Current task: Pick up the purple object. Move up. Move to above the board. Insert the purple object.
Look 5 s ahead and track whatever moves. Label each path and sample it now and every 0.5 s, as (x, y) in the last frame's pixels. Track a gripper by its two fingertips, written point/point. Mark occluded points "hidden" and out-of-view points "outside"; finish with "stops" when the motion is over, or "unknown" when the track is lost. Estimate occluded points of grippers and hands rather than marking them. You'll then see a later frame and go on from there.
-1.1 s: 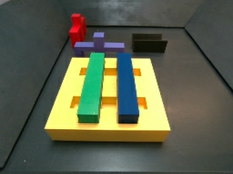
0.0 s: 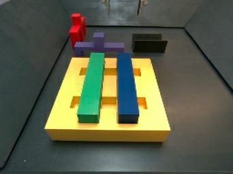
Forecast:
purple three-legged block: (99, 47) (99, 47) (99, 47) (99, 47) (99, 47) (99, 46) (101, 46) (101, 46) (99, 37) (98, 20) (97, 3)
robot gripper: (108, 15)/(138, 16) (95, 27)/(125, 29) (84, 36)/(113, 38) (87, 37)/(111, 39) (90, 39)/(108, 40) (93, 40)/(106, 41) (94, 40)/(107, 41) (94, 41)/(107, 42) outside outside outside

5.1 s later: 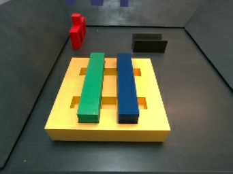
purple three-legged block: (97, 0) (102, 0) (107, 0) (111, 12) (113, 31) (116, 51) (113, 64) (108, 73) (106, 82) (106, 84) (107, 91)
robot gripper: outside outside outside outside outside (104, 48)/(129, 47) (100, 53)/(125, 53) (95, 63)/(119, 63) (94, 73)/(117, 74) (95, 75)/(118, 76) (97, 83)/(118, 84)

